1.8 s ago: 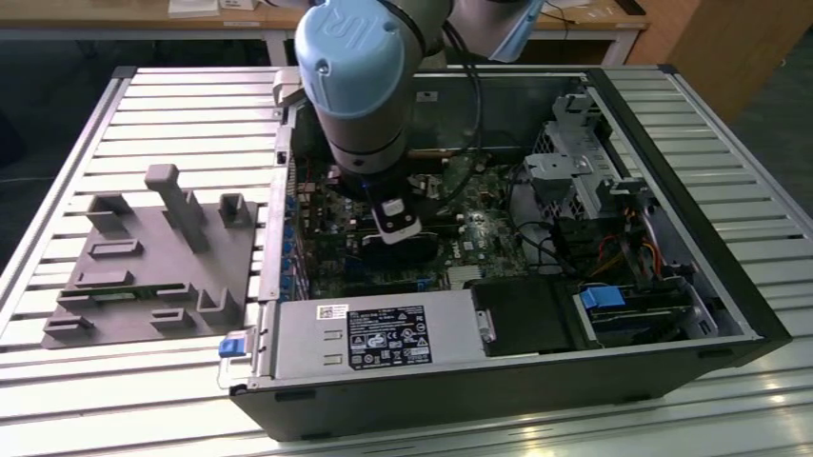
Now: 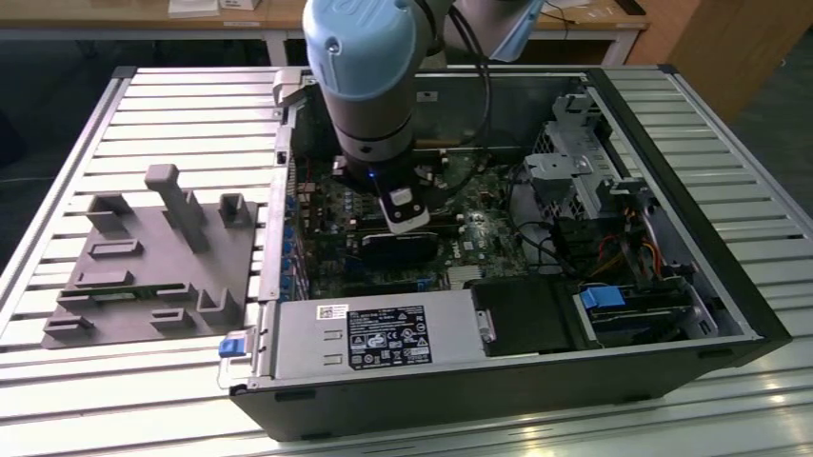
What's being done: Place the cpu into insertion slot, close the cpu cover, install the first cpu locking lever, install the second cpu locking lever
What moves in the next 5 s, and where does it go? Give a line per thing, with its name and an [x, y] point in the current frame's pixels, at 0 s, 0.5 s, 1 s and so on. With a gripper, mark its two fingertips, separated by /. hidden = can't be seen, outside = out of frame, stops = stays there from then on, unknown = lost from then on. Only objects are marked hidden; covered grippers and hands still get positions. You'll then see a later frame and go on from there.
metal CPU socket cover: hidden [395, 185] [401, 188] [408, 192] stops
gripper: [388, 206]/[388, 206] [397, 206]/[397, 206] [407, 205]/[406, 205] [416, 205]/[416, 205] [418, 204]/[417, 204] [418, 206]/[417, 206] [417, 205]/[417, 205] [416, 202]/[416, 202] stops

